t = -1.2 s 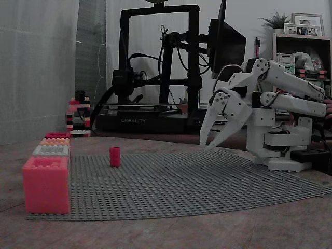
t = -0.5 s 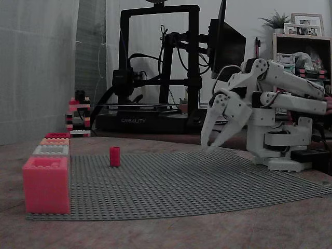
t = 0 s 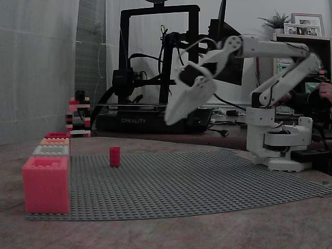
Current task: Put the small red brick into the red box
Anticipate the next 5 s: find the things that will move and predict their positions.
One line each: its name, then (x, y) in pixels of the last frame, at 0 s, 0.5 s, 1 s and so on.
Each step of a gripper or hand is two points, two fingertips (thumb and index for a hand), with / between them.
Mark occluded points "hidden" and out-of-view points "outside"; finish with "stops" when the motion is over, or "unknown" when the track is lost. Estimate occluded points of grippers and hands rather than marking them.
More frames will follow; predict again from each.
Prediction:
small red brick: (115, 157) (115, 157) (115, 157) (115, 157) (115, 157) (114, 155) (102, 140) (79, 117) (69, 126) (59, 134) hidden
human hand: (323, 90)/(320, 86) (318, 84)/(314, 80) (314, 80)/(310, 77) (313, 79)/(308, 76) (311, 78)/(307, 76) (310, 78)/(305, 75) (308, 78)/(304, 75) (304, 77)/(300, 76) (301, 78)/(297, 77) (298, 78)/(294, 78) (308, 86)/(304, 85)
gripper: (165, 123)/(165, 123) (136, 139)/(131, 138) (129, 147)/(123, 145) (126, 152)/(119, 151) (121, 155)/(114, 153) (117, 155)/(115, 154) (101, 139)/(99, 137) (78, 124)/(76, 121) (63, 120)/(61, 117) (62, 126)/(58, 121) (67, 114)/(66, 113)

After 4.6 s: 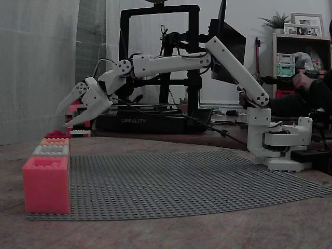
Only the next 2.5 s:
human hand: (298, 78)/(293, 78) (311, 88)/(306, 86) (323, 97)/(319, 95) outside outside outside
gripper: (61, 126)/(57, 119) (72, 104)/(72, 104) (161, 129)/(161, 129) (200, 147)/(200, 147) (203, 147)/(203, 147) unknown

